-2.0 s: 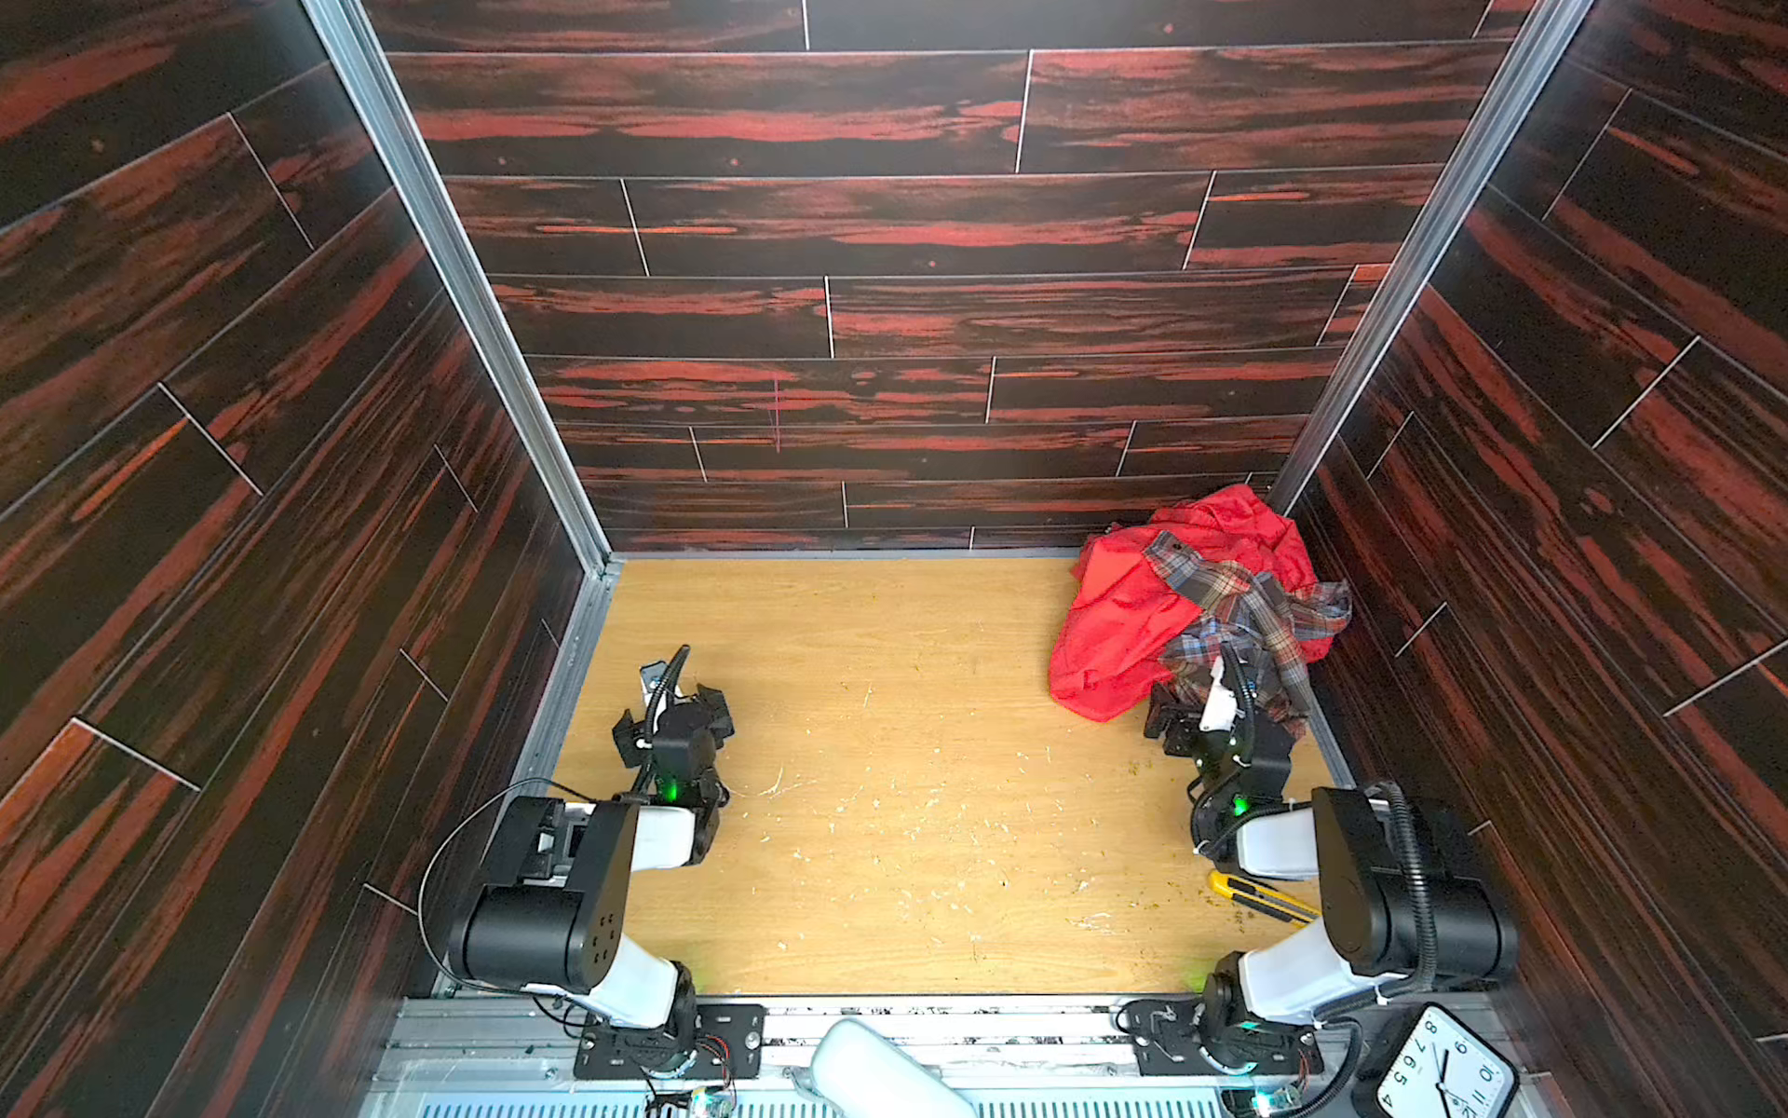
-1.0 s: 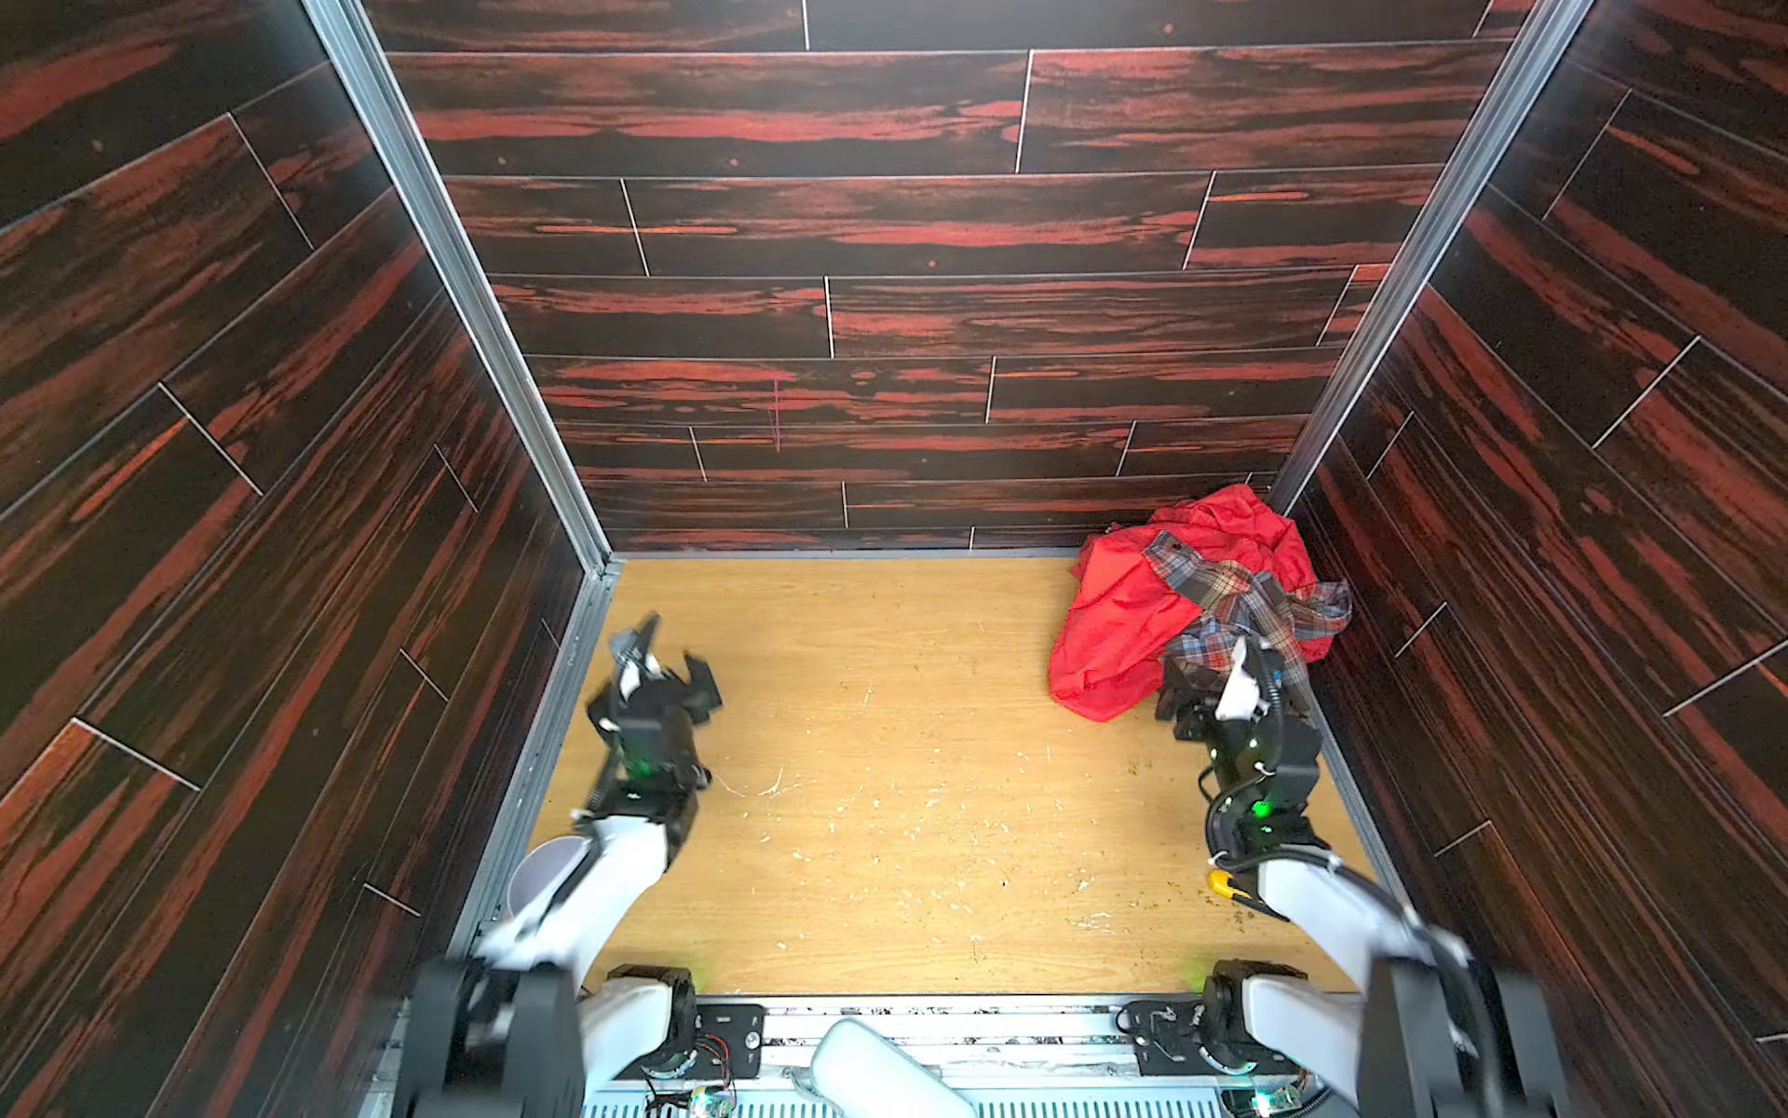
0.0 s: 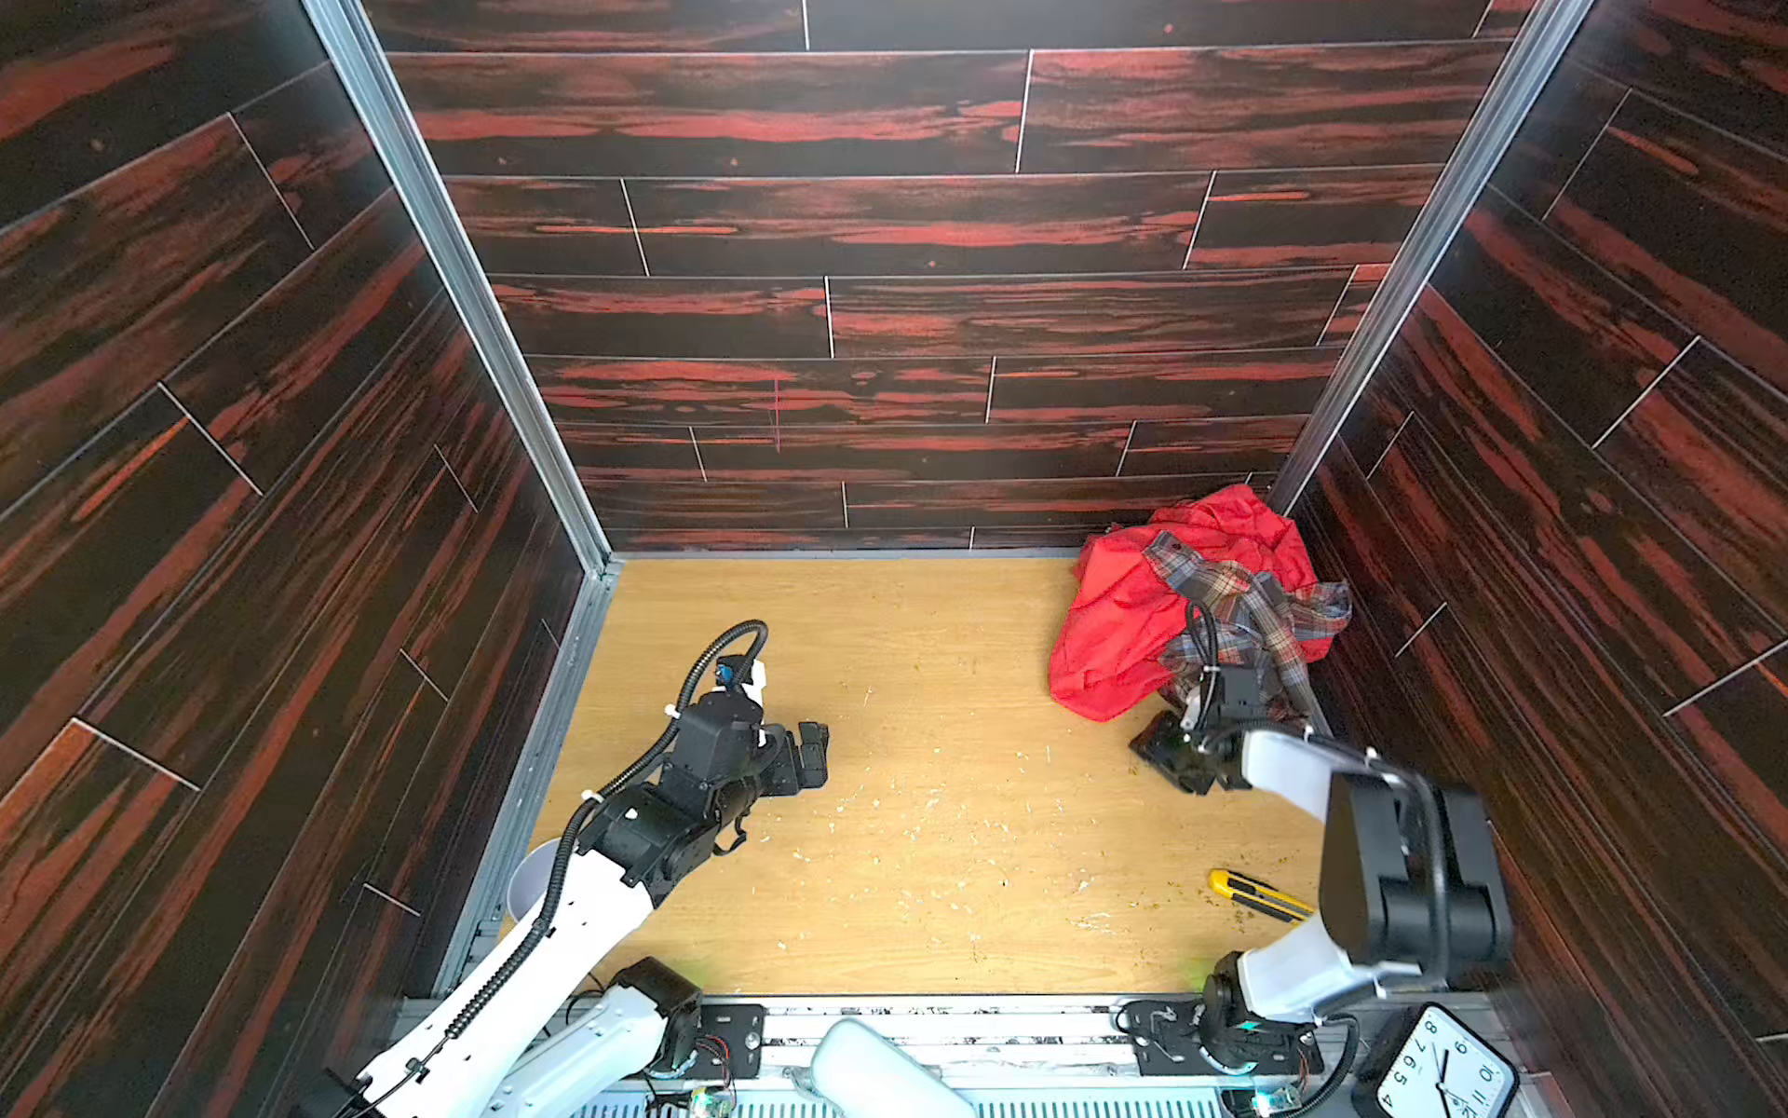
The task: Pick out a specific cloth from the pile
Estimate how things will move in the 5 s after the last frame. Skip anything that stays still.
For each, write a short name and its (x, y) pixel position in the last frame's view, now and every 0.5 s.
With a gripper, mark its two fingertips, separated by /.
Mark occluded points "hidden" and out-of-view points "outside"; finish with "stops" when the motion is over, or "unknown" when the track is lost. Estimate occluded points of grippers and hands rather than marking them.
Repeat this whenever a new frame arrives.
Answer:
grey-brown plaid cloth: (1246, 634) (1246, 634) (1246, 637) (1242, 639) (1237, 638) (1236, 639) (1236, 645) (1237, 657) stops
right gripper: (1134, 743)/(1165, 721) (1140, 696)/(1171, 676) (1133, 673)/(1164, 653) (1115, 659)/(1147, 641) (1114, 636)/(1143, 620) (1162, 577)/(1177, 564) (1196, 542)/(1206, 529) (1216, 536)/(1229, 520) (1182, 569)/(1205, 546) (1121, 628)/(1152, 613) (1140, 600)/(1154, 592)

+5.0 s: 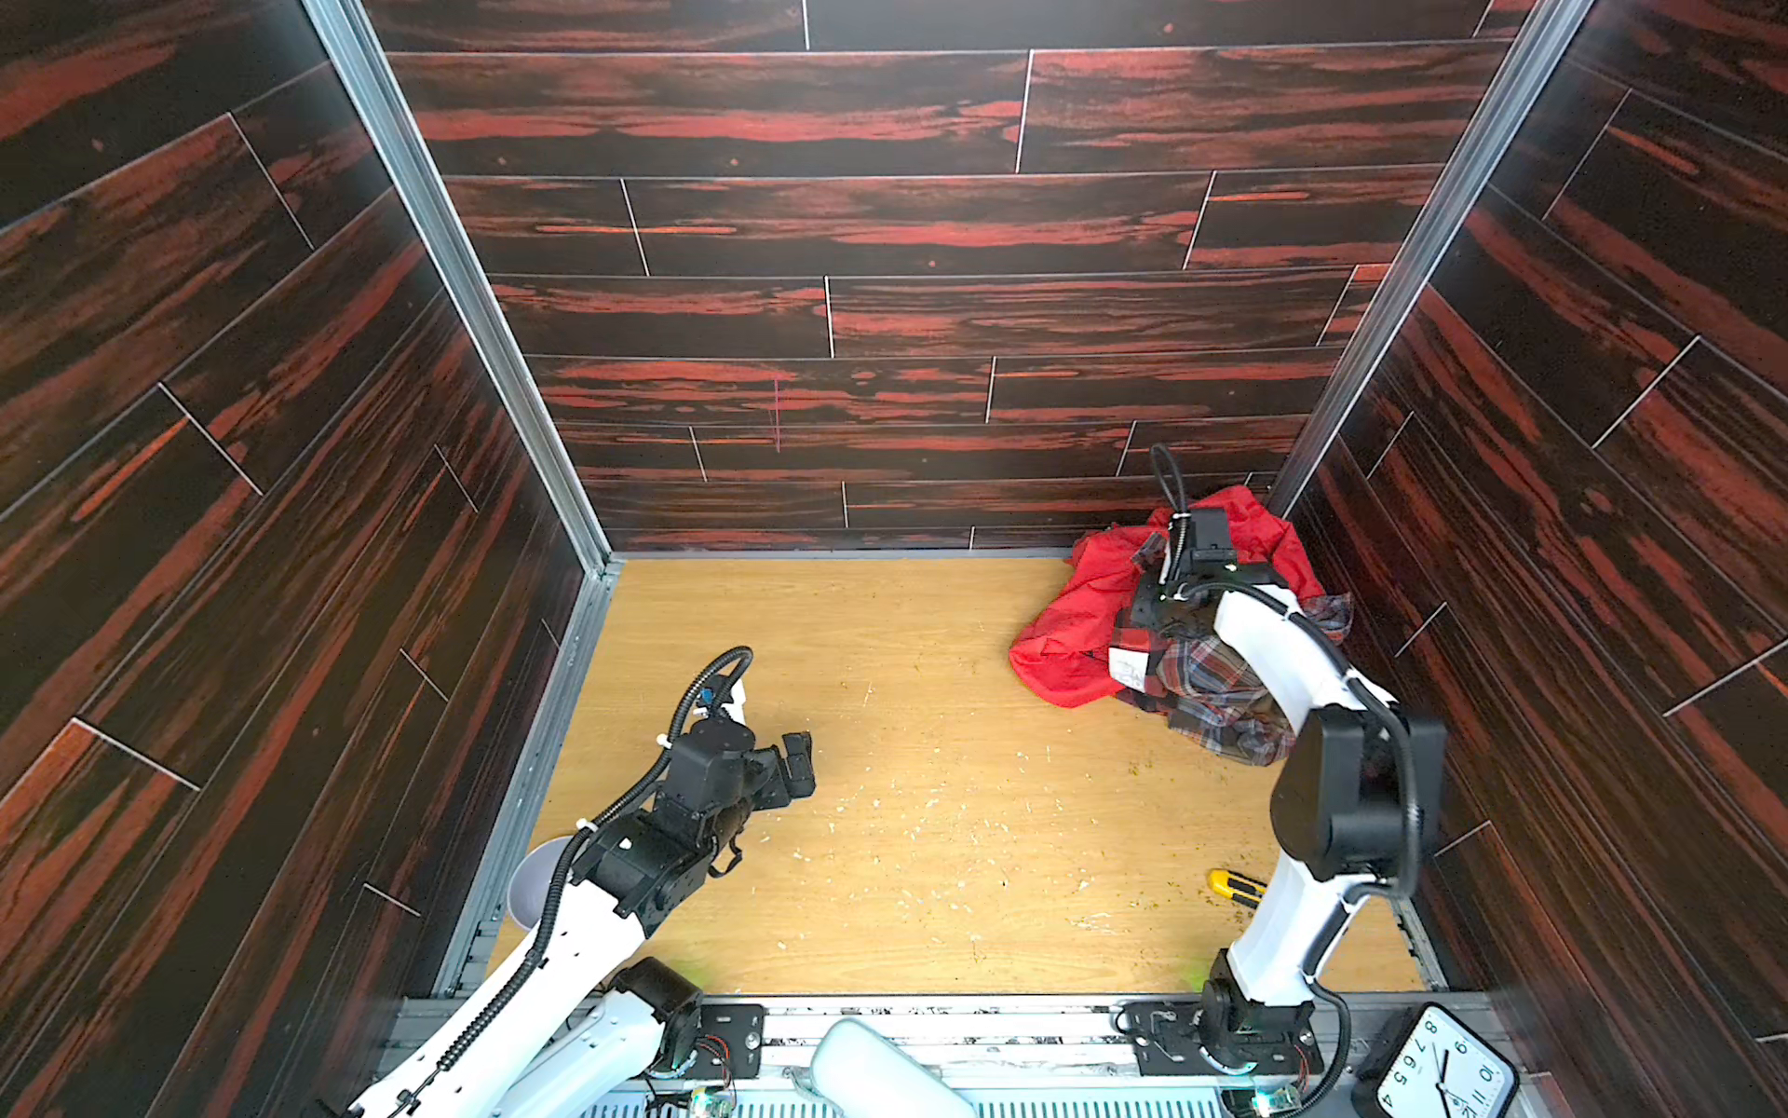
red and black checkered cloth: (1154, 626) (1176, 517) (1274, 425) (1144, 596) (926, 595) (905, 693) (905, 699) (869, 682) (796, 637) (794, 654) (802, 657)
plain red cloth: (1157, 595) (1173, 579) (1196, 570) hidden (1198, 567) stops
grey-brown plaid cloth: (1240, 674) (1218, 629) (1210, 674) hidden (1212, 674) stops
left gripper: (765, 746)/(799, 735) (774, 746)/(805, 735) (796, 716)/(835, 702) (794, 725)/(836, 702) (794, 743)/(839, 715) (782, 752)/(830, 727) (754, 766)/(805, 743) (735, 769)/(785, 746) (718, 766)/(771, 732) (704, 750)/(753, 721) (726, 657)/(771, 640)
right gripper: (1137, 612)/(1151, 604) (1187, 433)/(1198, 419) (1442, 224)/(1456, 201) (1110, 287)/(1124, 271) (960, 373)/(970, 357) (967, 660)/(975, 646) (911, 702)/(919, 710) (869, 662)/(880, 671) (805, 570)/(813, 559) (798, 589)/(808, 571) (888, 590)/(908, 559)

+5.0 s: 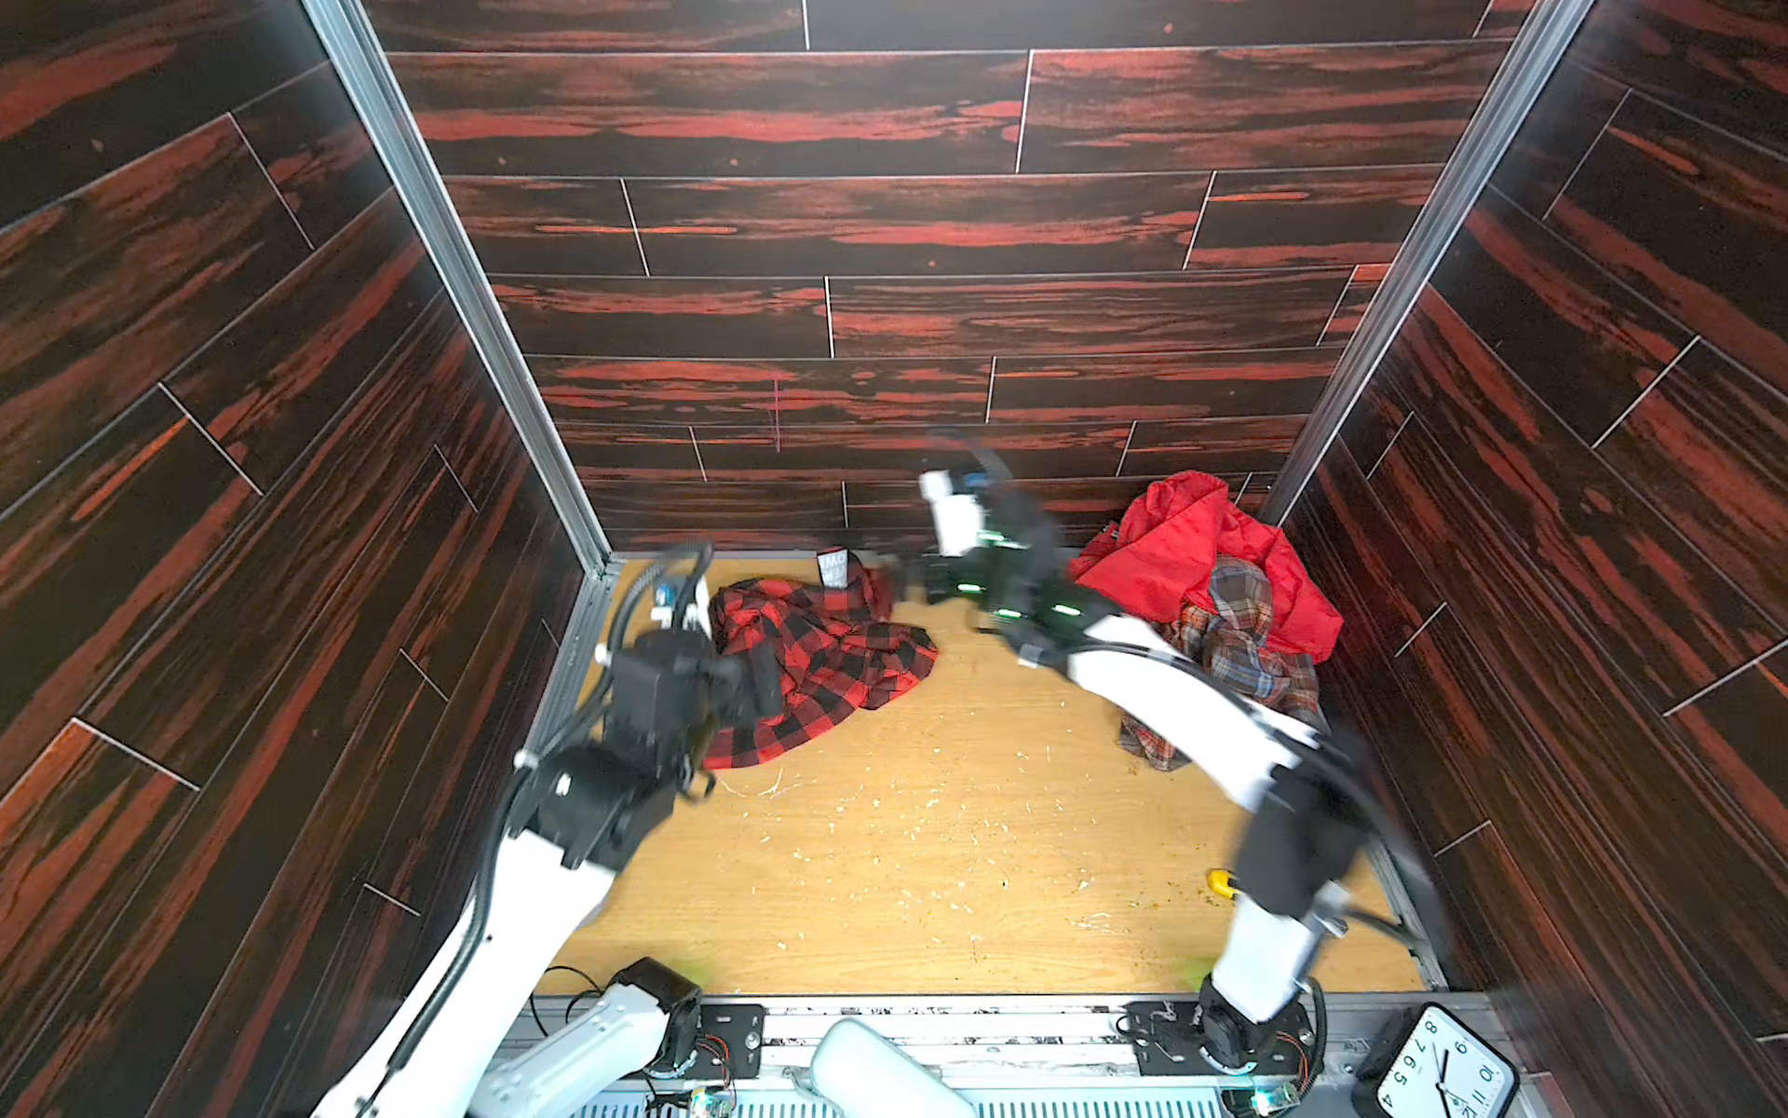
red and black checkered cloth: (802, 657) (799, 660) (799, 662) (749, 631) (649, 571) (721, 604) (761, 649) (762, 686) stops
left gripper: (726, 657)/(771, 640) (729, 640)/(771, 629) (749, 643)/(796, 634) (715, 584)/(739, 577) (650, 454)/(666, 448) (732, 534)/(744, 533) (756, 607)/(768, 604) (769, 651)/(780, 648) (791, 678)/(805, 679) (758, 635)/(792, 633) (704, 636)/(732, 627)
right gripper: (888, 590)/(908, 559) (939, 716)/(981, 760) (947, 752)/(992, 802) (946, 746)/(990, 797) (942, 735)/(987, 787) (943, 736)/(986, 789) (937, 742)/(979, 795) (934, 746)/(976, 799) (933, 746)/(975, 799) (931, 746)/(973, 799) (905, 743)/(949, 794)

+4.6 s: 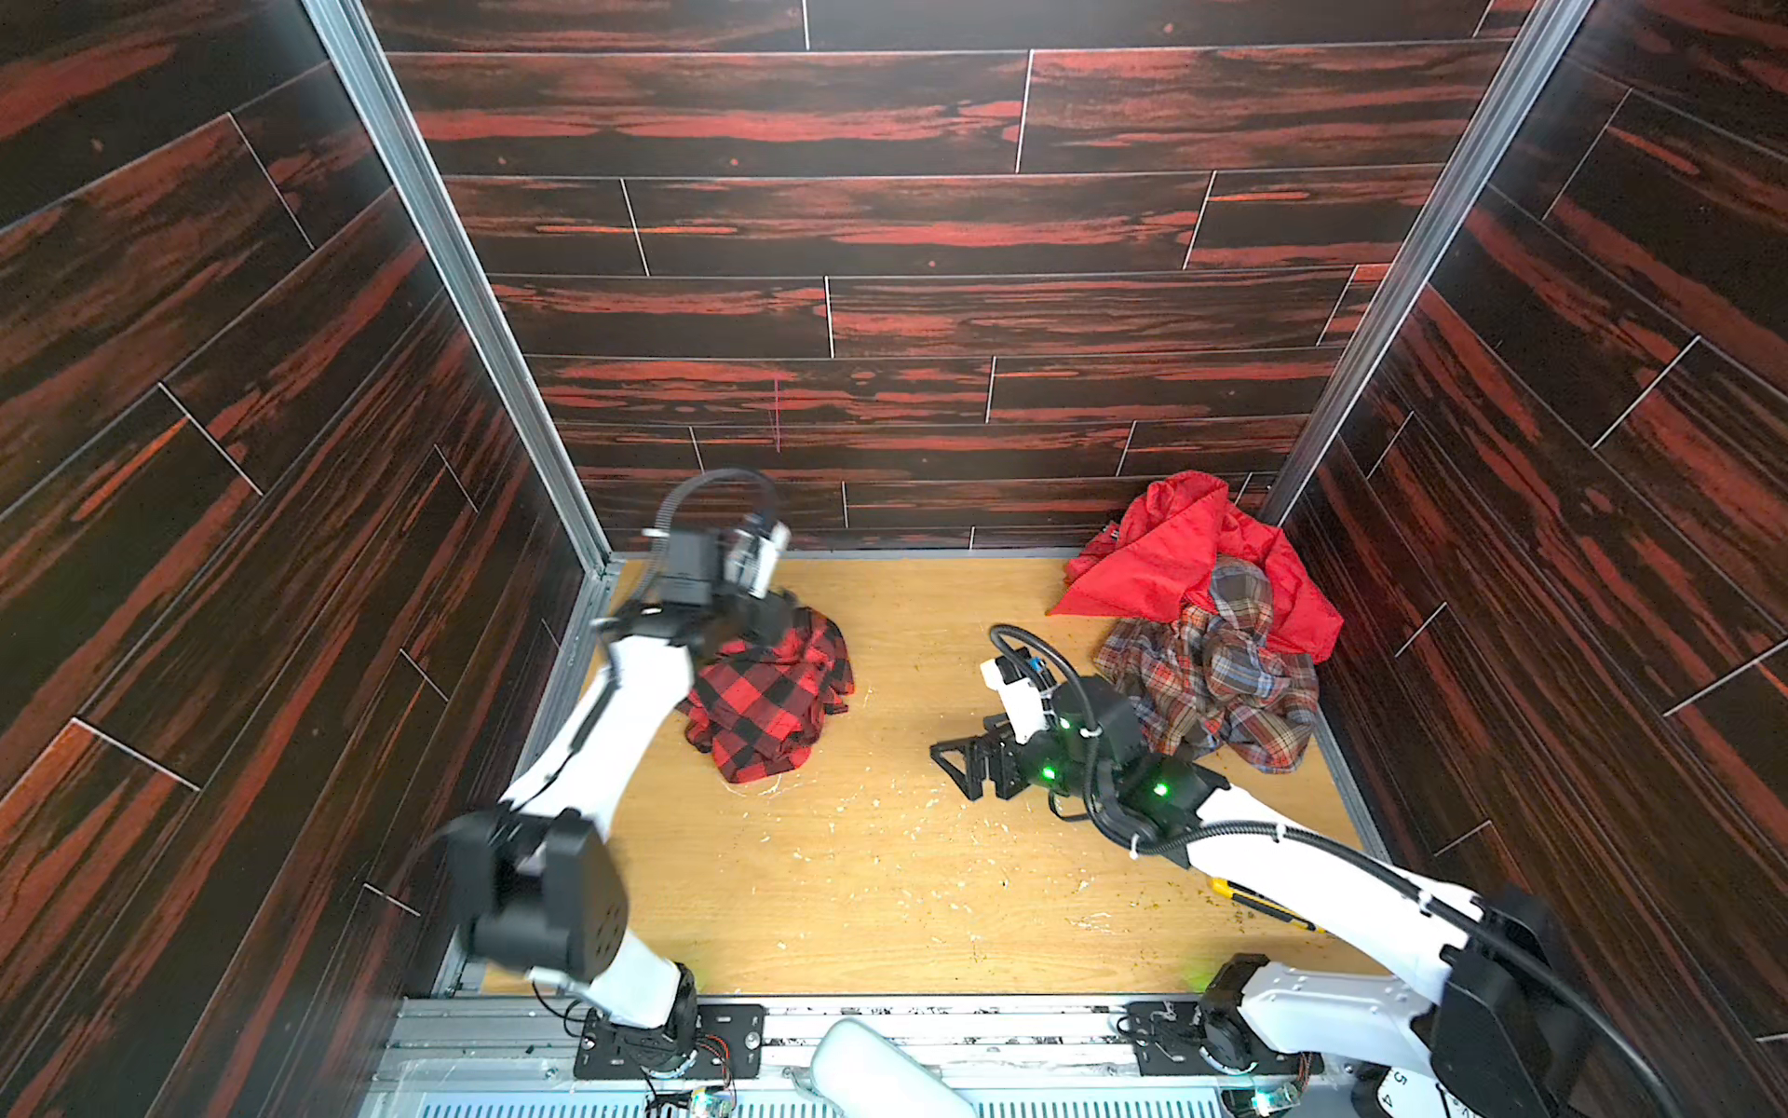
red and black checkered cloth: (757, 685) (756, 685) (754, 685) (754, 685) (754, 685) (754, 685) (754, 685) (754, 685) (750, 676) (769, 682) (795, 704)
left gripper: (749, 623)/(788, 620) (693, 639)/(718, 629) (637, 654)/(648, 637) (643, 662)/(651, 640) (621, 639)/(645, 609) (635, 685)/(659, 645) (638, 703)/(666, 654) (645, 681)/(660, 651) (634, 622)/(643, 607) (713, 629)/(725, 621) (810, 710)/(823, 703)
right gripper: (930, 746)/(972, 799) (898, 742)/(943, 792) (866, 738)/(913, 785) (869, 741)/(913, 788) (869, 750)/(916, 795) (871, 754)/(916, 799) (868, 752)/(916, 797) (866, 755)/(914, 799) (871, 759)/(918, 804) (870, 771)/(918, 817) (877, 776)/(927, 825)

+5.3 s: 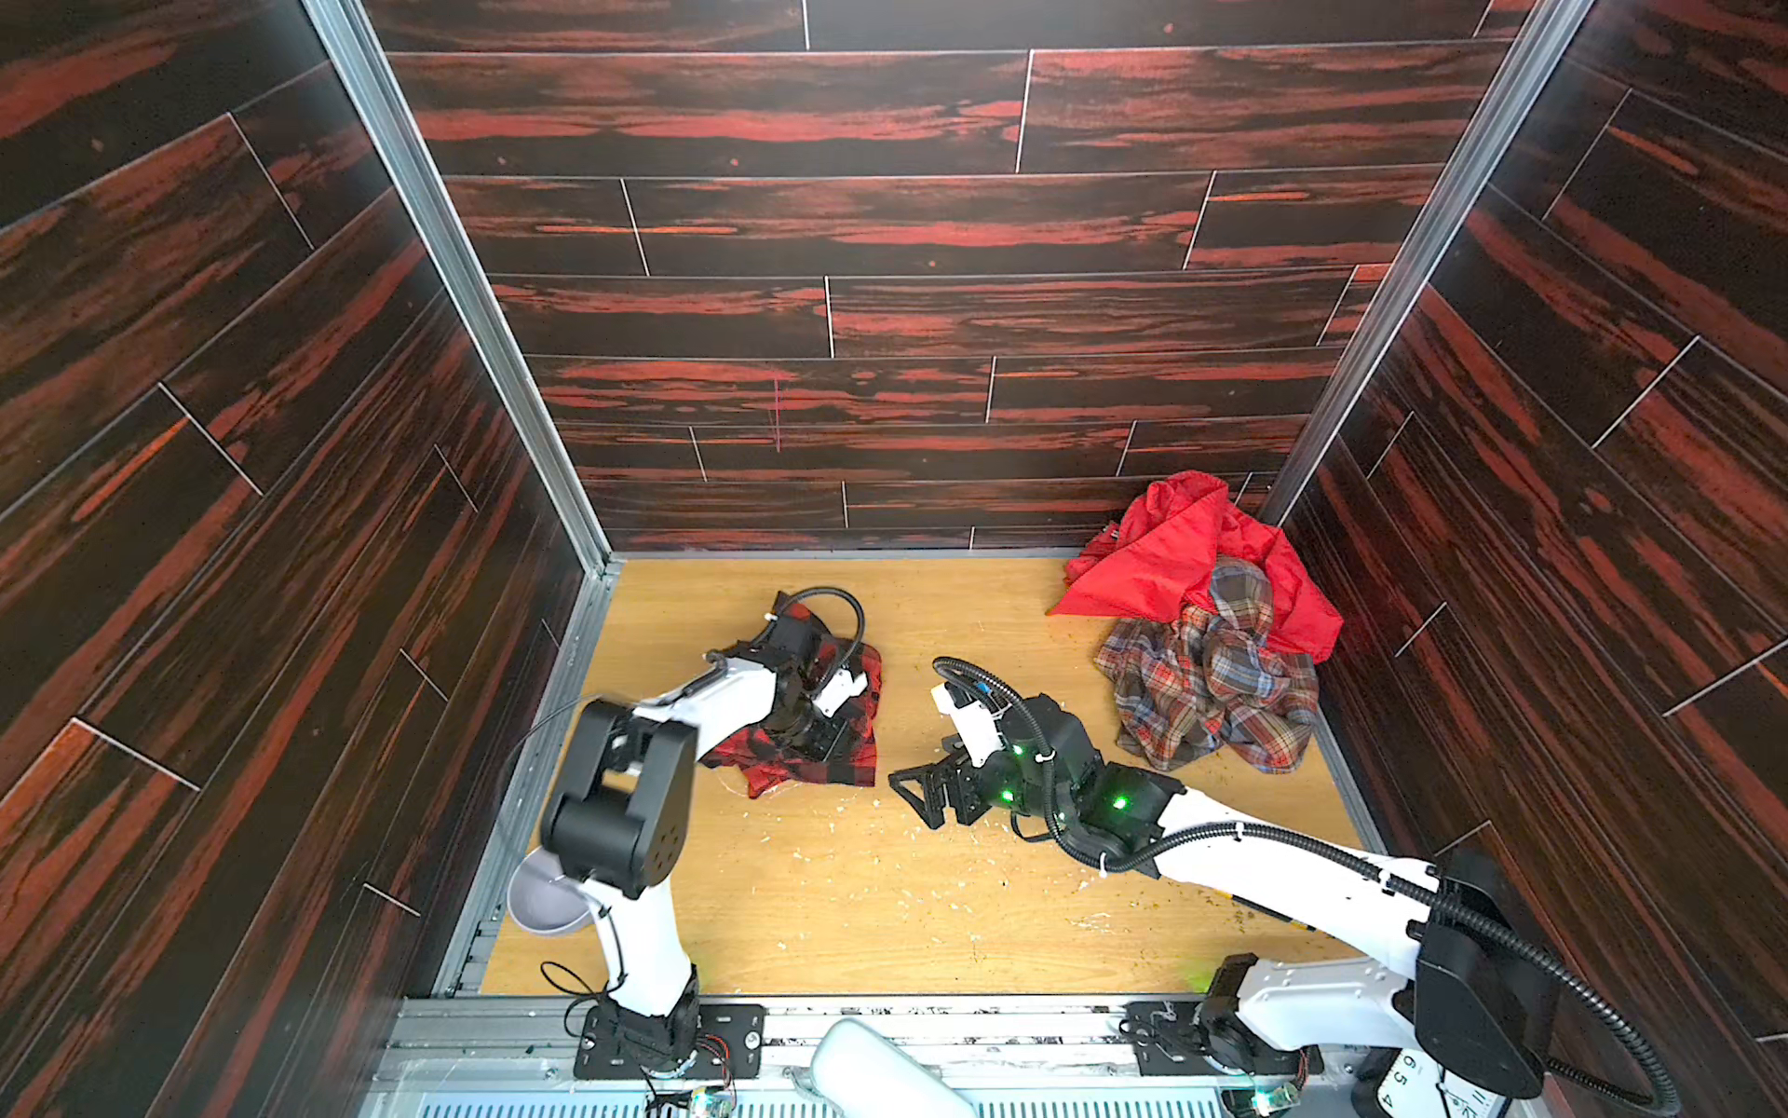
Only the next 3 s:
red and black checkered cloth: (799, 704) (799, 704) (799, 676) (762, 626) stops
left gripper: (821, 749)/(838, 743) (779, 725)/(817, 728) (796, 690)/(830, 688) (747, 640)/(786, 636) (676, 628)/(729, 621) (620, 718)/(705, 700) (618, 734)/(712, 708)
right gripper: (888, 774)/(936, 827) (888, 774)/(936, 827) (894, 774)/(939, 825) (943, 736)/(981, 790) (1063, 677)/(1085, 733) (1140, 732)/(1196, 746) (1163, 736)/(1234, 729)

